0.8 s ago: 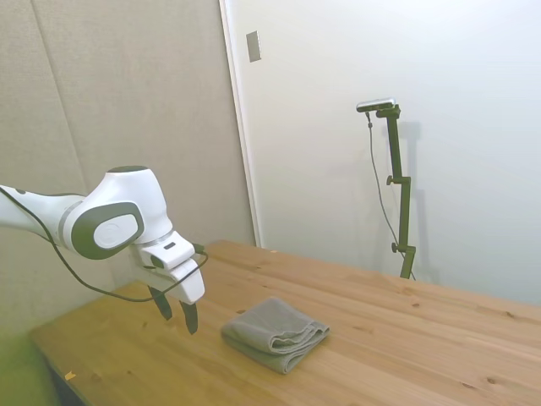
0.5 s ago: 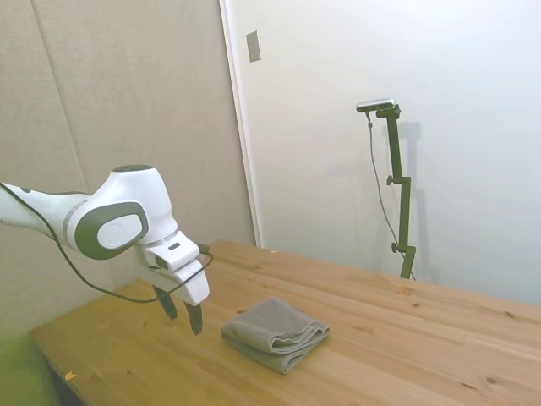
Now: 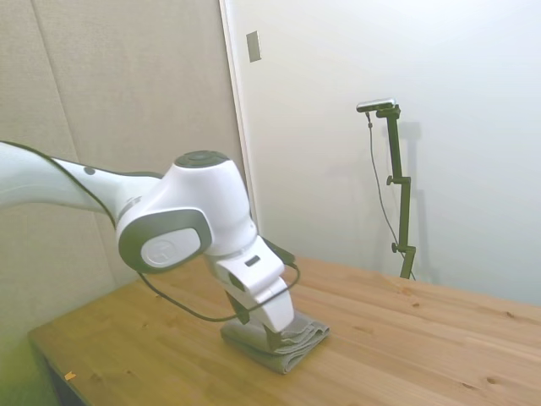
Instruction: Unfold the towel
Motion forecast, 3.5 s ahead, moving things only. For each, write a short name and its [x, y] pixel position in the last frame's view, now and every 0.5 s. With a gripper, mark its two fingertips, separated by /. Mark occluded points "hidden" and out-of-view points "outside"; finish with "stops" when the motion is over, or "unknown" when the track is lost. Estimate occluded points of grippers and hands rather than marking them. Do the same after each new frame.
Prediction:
grey towel: [276, 334] [276, 334] [276, 334] [276, 334] [275, 332] [272, 328] [260, 315] [256, 318]
robot gripper: [244, 324]/[275, 351] [246, 327]/[275, 352] [249, 329]/[275, 351] [255, 332]/[272, 347] [257, 327]/[266, 334] [250, 303]/[258, 309] [217, 269]/[224, 274] [208, 270]/[215, 275]

